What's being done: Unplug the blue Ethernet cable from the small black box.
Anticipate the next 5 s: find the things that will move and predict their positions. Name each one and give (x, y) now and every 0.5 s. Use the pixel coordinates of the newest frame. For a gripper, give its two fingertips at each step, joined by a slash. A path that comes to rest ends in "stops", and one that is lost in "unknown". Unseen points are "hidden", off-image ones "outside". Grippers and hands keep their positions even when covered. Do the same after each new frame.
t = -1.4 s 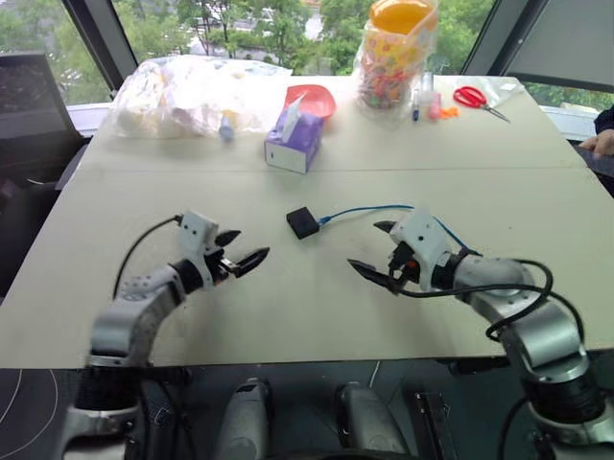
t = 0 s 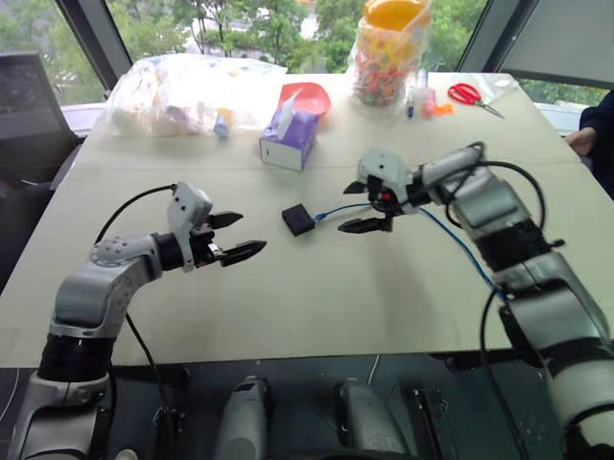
small black box: (299, 220) (299, 220) (289, 217) (289, 209) (291, 205) (291, 216) (281, 221) (280, 224) stops
blue Ethernet cable: (421, 211) (421, 211) (414, 217) (416, 223) (419, 229) (418, 232) (410, 237) stops
left gripper: (244, 216)/(267, 242) (235, 220)/(262, 248) (231, 215)/(258, 242) (254, 208)/(275, 234) (284, 199)/(299, 226) (295, 204)/(300, 218) (286, 210)/(289, 220) (285, 212)/(288, 222) (285, 210)/(288, 221) (285, 210)/(288, 222) (282, 214)/(285, 225)
right gripper: (342, 193)/(337, 228) (321, 206)/(317, 236) (308, 219)/(305, 230) (311, 213)/(310, 220) (316, 207)/(317, 215) (315, 215)/(317, 223) (315, 202)/(315, 249) (313, 218)/(309, 253) (306, 222)/(302, 241) (303, 225)/(299, 239) (306, 230)/(302, 239)

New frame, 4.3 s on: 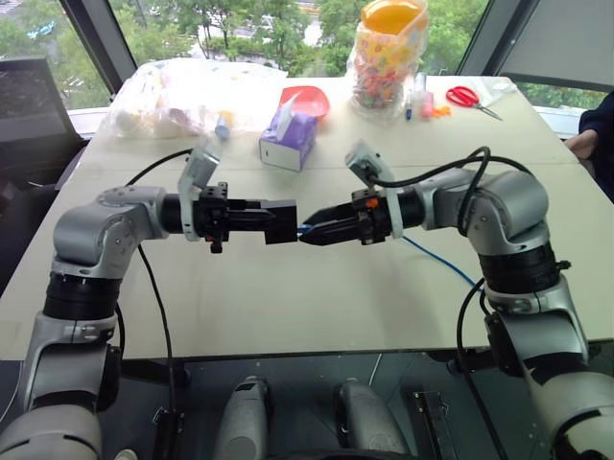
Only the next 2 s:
small black box: (281, 221) (279, 225) (274, 227) (274, 222) (293, 227)
blue Ethernet cable: (408, 240) (408, 241) (414, 238) (434, 222) (434, 222)
left gripper: (286, 209)/(289, 220) (283, 213)/(286, 224) (278, 216)/(280, 226) (276, 211)/(281, 221) (295, 218)/(301, 226)
right gripper: (302, 223)/(298, 239) (305, 228)/(301, 239) (314, 222)/(311, 228) (343, 190)/(339, 194) (382, 193)/(358, 211)

